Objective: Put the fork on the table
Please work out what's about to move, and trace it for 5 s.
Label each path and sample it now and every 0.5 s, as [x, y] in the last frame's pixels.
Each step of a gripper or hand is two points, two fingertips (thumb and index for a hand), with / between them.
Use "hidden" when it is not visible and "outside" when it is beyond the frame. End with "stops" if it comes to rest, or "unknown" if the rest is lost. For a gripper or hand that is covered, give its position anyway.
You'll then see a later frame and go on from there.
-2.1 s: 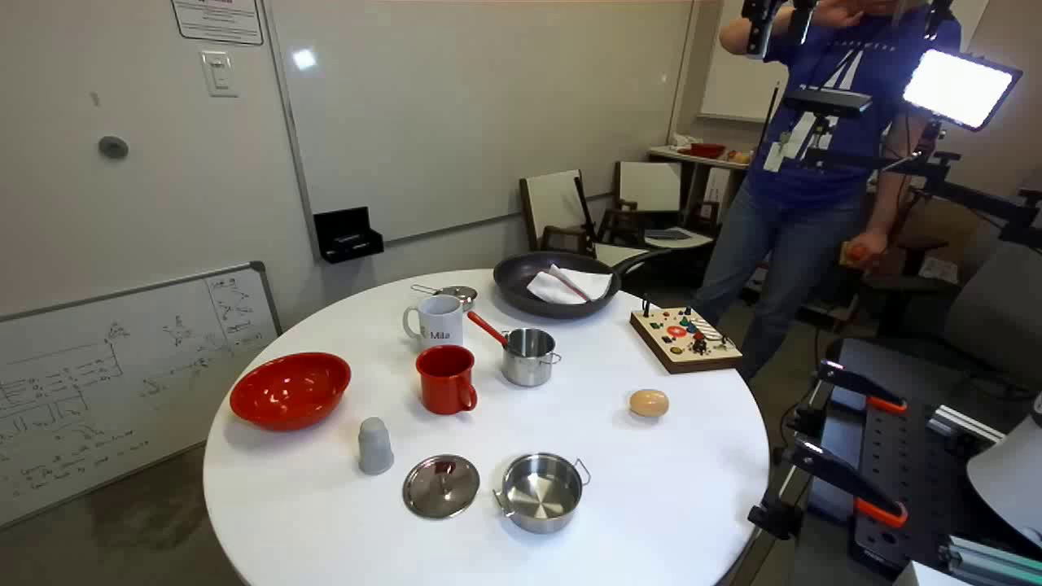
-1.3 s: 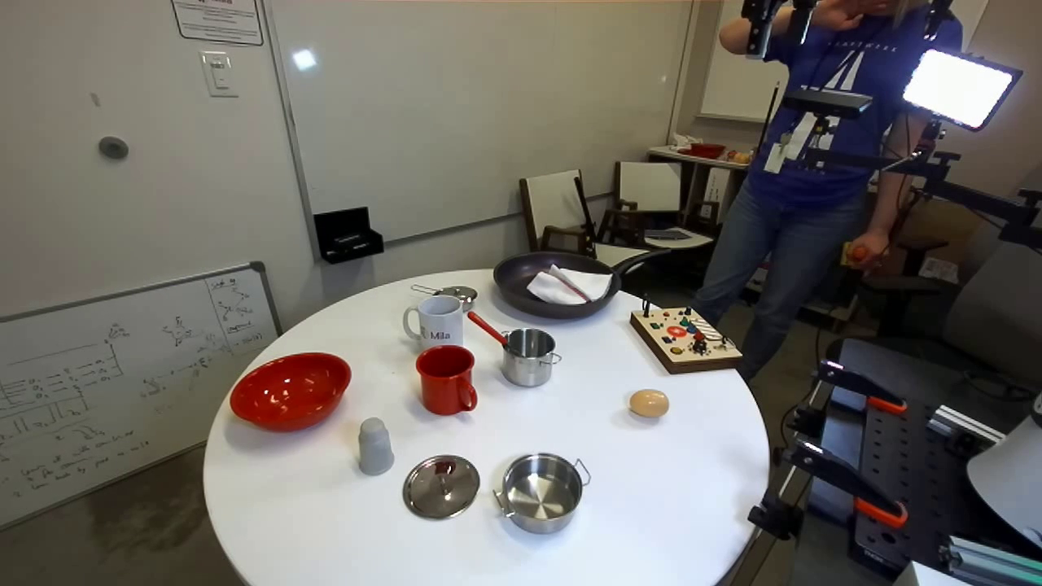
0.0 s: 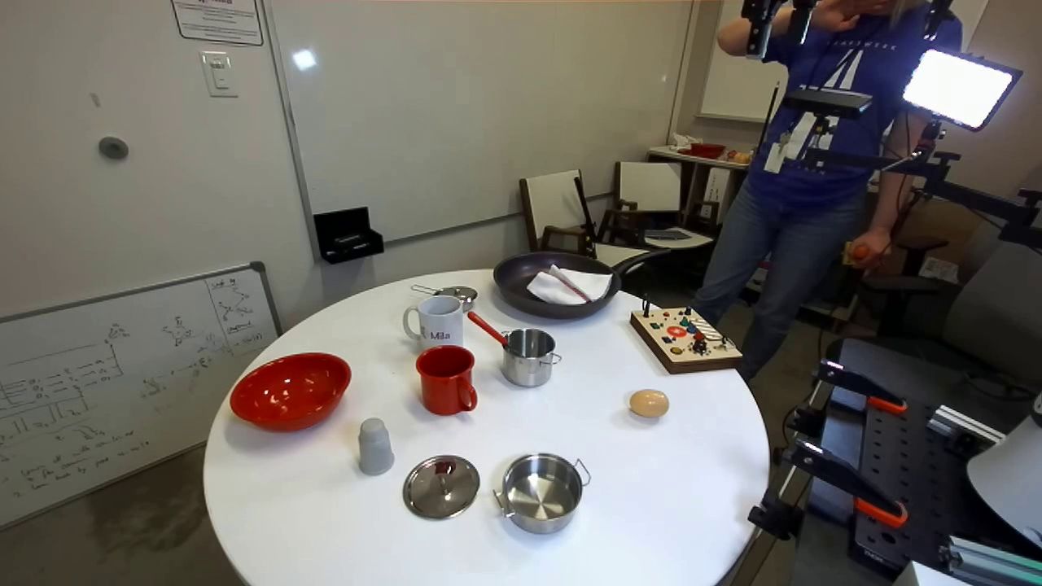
human hand on the left: [852, 23]/[860, 13] [850, 26]/[858, 16] [845, 26]/[855, 15] [852, 21]/[862, 10] [832, 52]/[840, 47] [782, 119]/[784, 123] [733, 186]/[728, 199] [726, 206]/[718, 222] [735, 211]/[724, 224] stops
gripper: [790, 43]/[753, 58] [790, 43]/[753, 58] [747, 28]/[711, 39] [655, 64]/[630, 64] [604, 142]/[595, 140] [591, 192]/[583, 201] [565, 204]/[556, 217] [560, 209]/[554, 224] [541, 235]/[544, 254] [527, 263]/[537, 285] [527, 269]/[538, 291]

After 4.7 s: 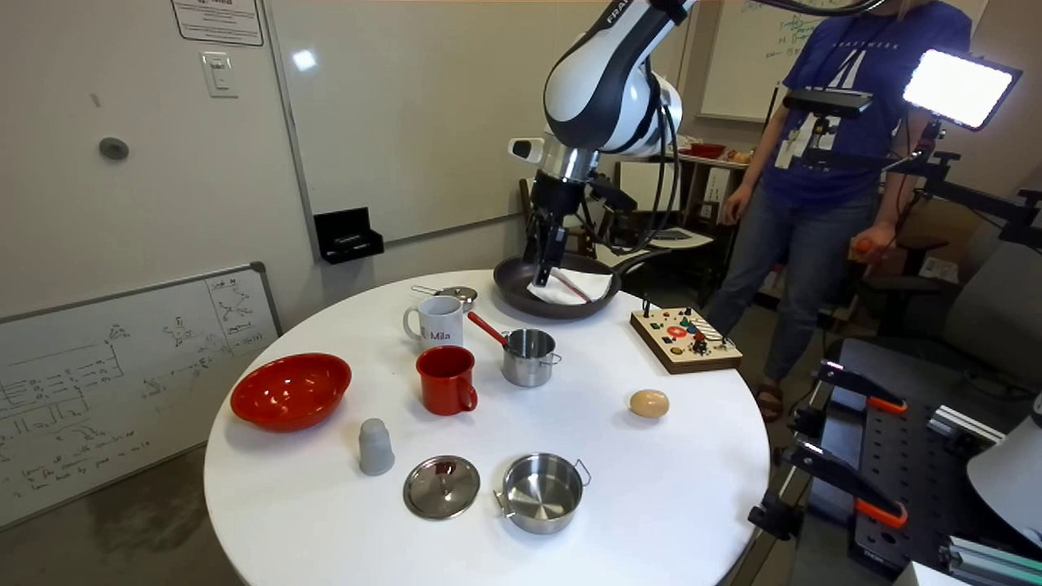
fork with red handle: [506, 340] [506, 340] [506, 340] [506, 340] [506, 340] [506, 340] [507, 342] [508, 345] [506, 340] [504, 322] [519, 306]
gripper: [527, 262]/[537, 285] [524, 277]/[536, 299] [508, 296]/[521, 319] [494, 305]/[505, 325] [483, 314]/[491, 332] [479, 316]/[484, 333] [478, 326]/[480, 336] [480, 334]/[480, 338] [479, 331]/[480, 335] [467, 306]/[467, 310] [476, 282]/[475, 286]

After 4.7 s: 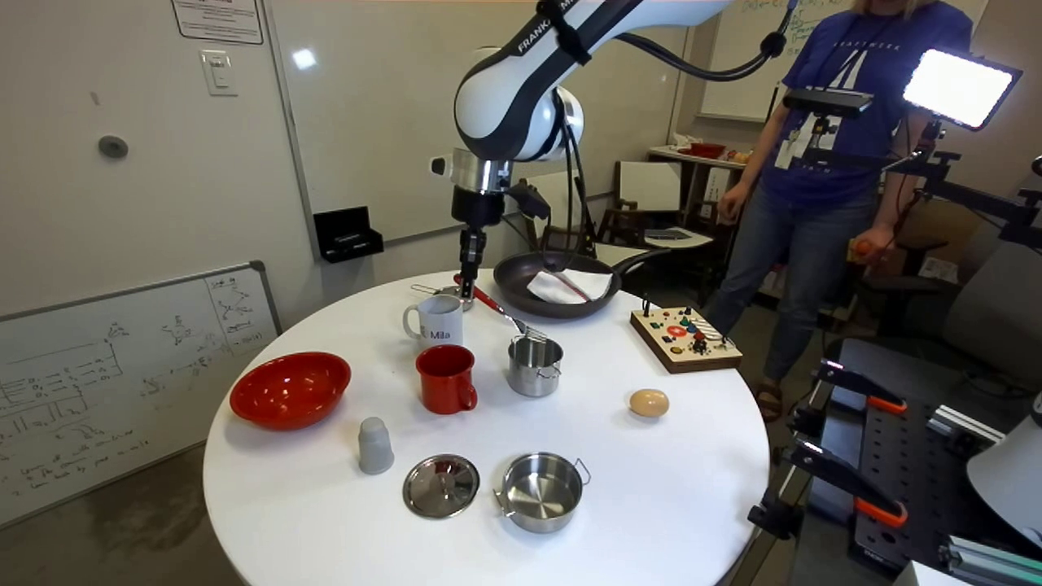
fork with red handle: [503, 313] [532, 301] [561, 290] [567, 301] [570, 316] [571, 332] [569, 346] [567, 356] [565, 364] stops
gripper: [466, 294]/[466, 298] [489, 269]/[487, 273] [522, 264]/[518, 267] [545, 271]/[540, 273] [544, 294]/[540, 296] [537, 311]/[532, 313] [537, 331]/[533, 333] [536, 335]/[530, 339] [540, 326]/[522, 335] [529, 316]/[508, 325] [516, 301]/[493, 310]

